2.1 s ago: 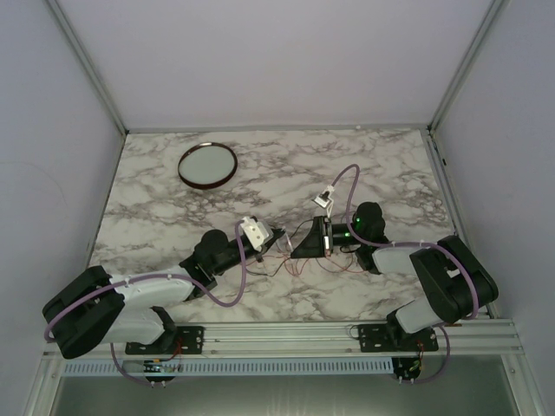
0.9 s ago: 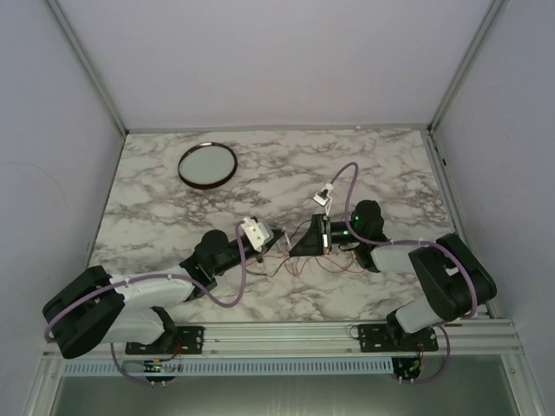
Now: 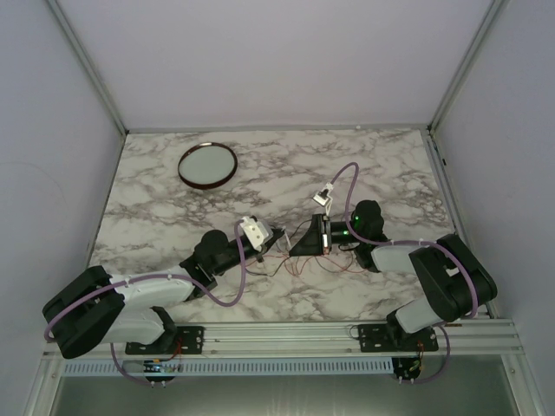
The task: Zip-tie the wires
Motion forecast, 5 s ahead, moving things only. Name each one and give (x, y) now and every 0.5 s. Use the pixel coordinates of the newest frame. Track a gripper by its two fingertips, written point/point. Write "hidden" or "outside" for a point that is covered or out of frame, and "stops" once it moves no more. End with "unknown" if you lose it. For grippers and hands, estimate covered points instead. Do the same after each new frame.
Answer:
robot's left gripper: (286, 231)/(286, 232) (286, 231)/(286, 232) (287, 232)/(287, 233) (287, 233)/(287, 234) (288, 235)/(288, 235) (287, 236)/(288, 237) (287, 239)/(287, 239) (287, 239)/(287, 239) (287, 238)/(291, 245) (275, 231)/(288, 249) (250, 213)/(268, 222)
robot's right gripper: (288, 253)/(288, 253) (289, 253)/(289, 252) (289, 251)/(289, 251) (289, 249)/(289, 249) (288, 248)/(288, 248) (287, 240)/(287, 240) (286, 237)/(286, 237) (287, 238)/(288, 238) (285, 240)/(285, 240) (288, 243)/(288, 243) (290, 245)/(290, 245)

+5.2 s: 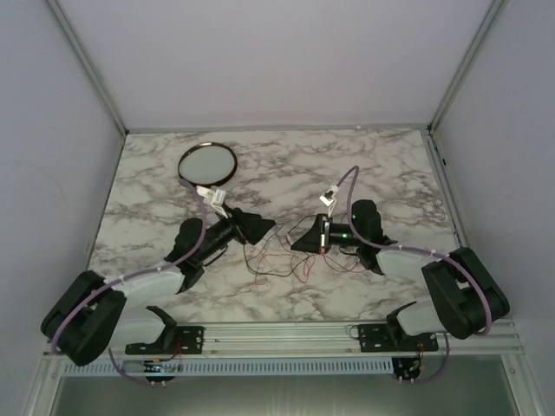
white zip tie: (284, 238) (284, 238) (286, 238) (287, 237) (288, 236) (289, 235) (289, 230) stops
robot's left gripper: (262, 216)/(275, 220) (281, 220)/(287, 222) (291, 228)/(294, 229) (292, 229)/(294, 229) (294, 228)/(294, 228) (294, 223)/(294, 223) (291, 216)/(292, 216) stops
robot's right gripper: (291, 246)/(291, 246) (291, 245)/(291, 245) (291, 244)/(291, 244) (292, 242)/(292, 242) (292, 241)/(292, 241) (297, 230)/(303, 226) (292, 229)/(300, 224) (291, 229)/(298, 225) (288, 227)/(294, 223) stops

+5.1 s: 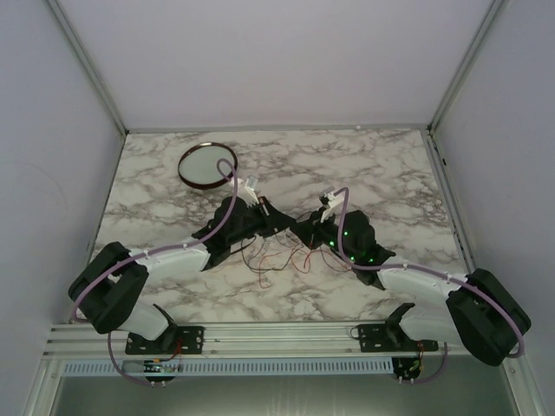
white zip tie: (290, 226) (290, 225) (290, 222) (287, 219) (285, 217) (283, 223) (284, 223) (286, 223) (288, 224) (287, 221) (282, 218)
robot's left gripper: (295, 219)/(295, 219) (293, 220)/(293, 220) (289, 209)/(289, 209) (282, 202)/(282, 202) (277, 194)/(278, 194) (274, 188)/(278, 187) (253, 198)/(271, 193) (280, 226)/(293, 223) (296, 228)/(298, 228) (290, 222)/(291, 222) (286, 217)/(286, 217)
robot's right gripper: (290, 227)/(291, 226) (290, 231)/(292, 230) (293, 237)/(294, 236) (292, 240)/(293, 240) (292, 242)/(294, 242) (294, 246)/(295, 246) (294, 246)/(295, 246) (295, 244)/(296, 243) (294, 244)/(296, 243) (292, 242)/(293, 241) (290, 242)/(291, 242)

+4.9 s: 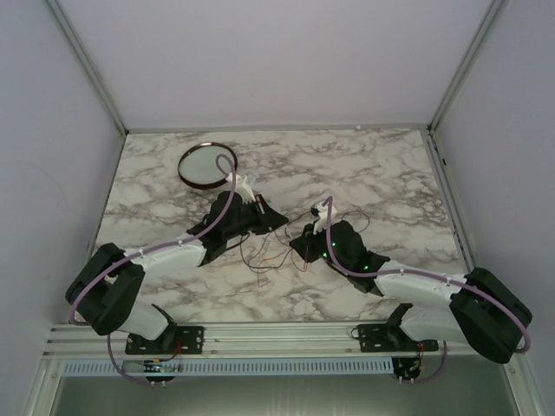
bundle of red and black wires: (297, 243) (295, 241) (292, 240) (287, 239) stops
white zip tie: (284, 220) (277, 214) (271, 208) (261, 205) stops
robot's left gripper: (287, 218)/(287, 218) (284, 216)/(285, 216) (276, 207)/(276, 207) (267, 205)/(267, 205) (265, 204)/(266, 204) (265, 206)/(266, 206) (265, 207)/(265, 207) (265, 207)/(265, 207) (265, 208)/(265, 208) (265, 208)/(265, 208) (262, 205)/(262, 205)
robot's right gripper: (290, 242)/(291, 242) (287, 244)/(294, 240) (303, 224)/(322, 215) (309, 227)/(321, 220) (300, 235)/(311, 229) (293, 227)/(302, 219) (286, 234)/(294, 221) (280, 233)/(286, 223) (276, 230)/(280, 222) (271, 227)/(274, 222) (286, 229)/(286, 228)

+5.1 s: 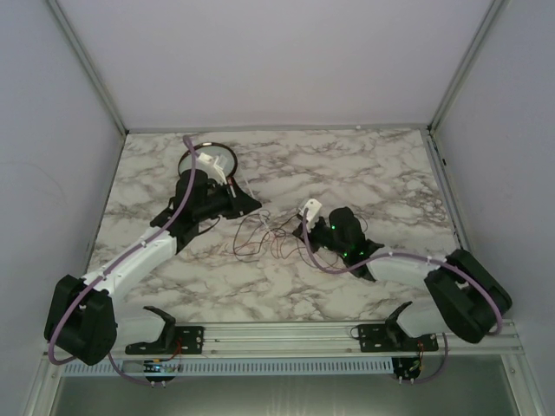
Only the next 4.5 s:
bundle of red and black wires: (287, 237) (286, 237) (285, 237) (284, 237) (285, 235) (281, 236) (276, 237) (272, 237) stops
white zip tie: (257, 205) (252, 201) (248, 200) (245, 198) (243, 197) (242, 194) stops
robot's left gripper: (260, 203)/(260, 203) (255, 200)/(255, 200) (250, 198)/(251, 197) (248, 197)/(248, 197) (244, 196)/(245, 196) (241, 182)/(242, 182) (243, 186)/(244, 186) (246, 191)/(246, 191) (247, 192)/(247, 192) (249, 198)/(249, 198)
robot's right gripper: (292, 232)/(293, 232) (318, 231)/(318, 230) (334, 228)/(334, 228) (337, 228)/(338, 228) (348, 225)/(349, 225) (342, 229)/(343, 229) (314, 212)/(332, 198) (257, 217)/(264, 189) (252, 228)/(253, 201) (249, 225)/(248, 197)

